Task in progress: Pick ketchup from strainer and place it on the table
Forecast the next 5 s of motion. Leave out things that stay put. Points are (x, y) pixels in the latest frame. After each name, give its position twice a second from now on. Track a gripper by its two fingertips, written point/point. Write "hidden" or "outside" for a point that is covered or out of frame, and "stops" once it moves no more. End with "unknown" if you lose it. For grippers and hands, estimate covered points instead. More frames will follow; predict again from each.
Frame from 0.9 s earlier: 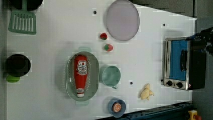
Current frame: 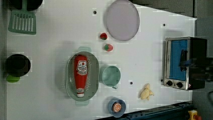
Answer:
red ketchup bottle: (81, 74) (81, 74) (81, 74) (80, 74) (80, 74) (80, 74) (80, 74) (86, 73) (101, 68) (133, 56) (166, 47)
black robot gripper: (179, 63)/(180, 65) (136, 69)/(136, 72) (105, 76)/(105, 79) (87, 78)/(87, 82) (83, 76)/(83, 80) (79, 74)/(79, 77) (77, 73)/(77, 76) (82, 74)/(82, 77) (96, 69)/(96, 73) (129, 55)/(129, 58) (164, 44)/(164, 47)

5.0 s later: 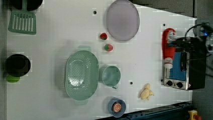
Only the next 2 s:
red ketchup bottle: (169, 47) (172, 57) (154, 61) (142, 65) (136, 68)
black robot gripper: (167, 43)/(167, 46) (170, 54)/(170, 57) (153, 58)/(153, 61) (146, 60)/(146, 62) (142, 61)/(142, 63)

